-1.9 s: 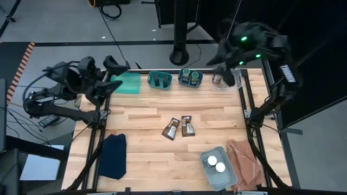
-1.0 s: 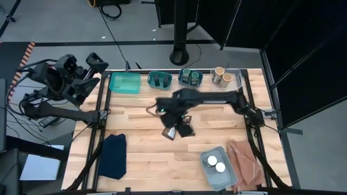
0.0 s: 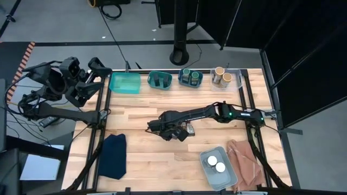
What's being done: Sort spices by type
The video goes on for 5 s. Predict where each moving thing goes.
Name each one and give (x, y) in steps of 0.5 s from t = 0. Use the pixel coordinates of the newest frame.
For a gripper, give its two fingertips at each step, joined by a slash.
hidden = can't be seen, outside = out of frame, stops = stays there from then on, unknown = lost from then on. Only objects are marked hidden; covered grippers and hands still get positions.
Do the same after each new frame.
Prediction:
brown spice packet: hidden (173, 128) (173, 128) (174, 128) (174, 128) (169, 126) (134, 94) (124, 75) (123, 81) (129, 82) (128, 83)
robot's left gripper: (112, 69)/(104, 82) (116, 72)/(109, 85) (117, 72)/(111, 85) (122, 66)/(124, 76) (131, 69)/(134, 79) (128, 66)/(132, 75) (108, 57)/(112, 64) (107, 56)/(111, 63) (108, 57)/(112, 64) (108, 57)/(112, 64) (113, 66)/(118, 73)
robot's right gripper: (176, 131)/(172, 127) (177, 126)/(173, 122) (178, 125)/(175, 121) (177, 120)/(176, 116) (176, 121)/(176, 117) (172, 120)/(172, 120) (134, 88)/(134, 88) (133, 70)/(133, 69) (131, 76)/(131, 75) (130, 75)/(131, 75) (142, 86)/(142, 85)

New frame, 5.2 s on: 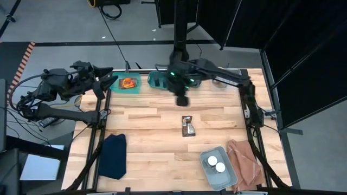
brown spice packet: (188, 126) (188, 126) (188, 126) (182, 123) (150, 106) (133, 85) (129, 81) (127, 83) (125, 85) stops
robot's left gripper: (114, 68)/(119, 76) (118, 69)/(123, 77) (118, 71)/(123, 79) (118, 70)/(123, 79) (117, 69)/(123, 77) (116, 67)/(122, 75) (116, 67)/(122, 74) (116, 67)/(122, 74) (114, 68)/(117, 75) (71, 72)/(62, 87) (75, 76)/(67, 92)
robot's right gripper: (172, 95)/(171, 93) (181, 115)/(181, 108) (186, 121)/(186, 115) (186, 122)/(186, 121) (150, 98)/(150, 97) (131, 71)/(132, 71) (135, 72)/(137, 71) (134, 72)/(137, 70) (141, 61)/(138, 58) (248, 62)/(237, 55) (276, 78)/(272, 68)

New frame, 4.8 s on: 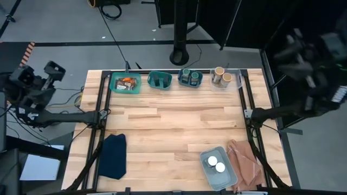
robot's left gripper: (64, 72)/(54, 88) (84, 82)/(75, 96) (96, 93)/(88, 106) (121, 98)/(116, 109) (126, 102)/(121, 112) (128, 102)/(124, 112) (129, 102)/(125, 112) (129, 102)/(124, 112) (132, 102)/(131, 114) (132, 107)/(129, 119) (132, 107)/(129, 119)
robot's right gripper: (270, 66)/(266, 57) (261, 88)/(258, 79) (255, 95)/(253, 88) (246, 97)/(243, 91) (237, 104)/(233, 100) (233, 110)/(229, 105) (226, 116)/(223, 111) (223, 116)/(220, 111) (222, 118)/(220, 112) stops

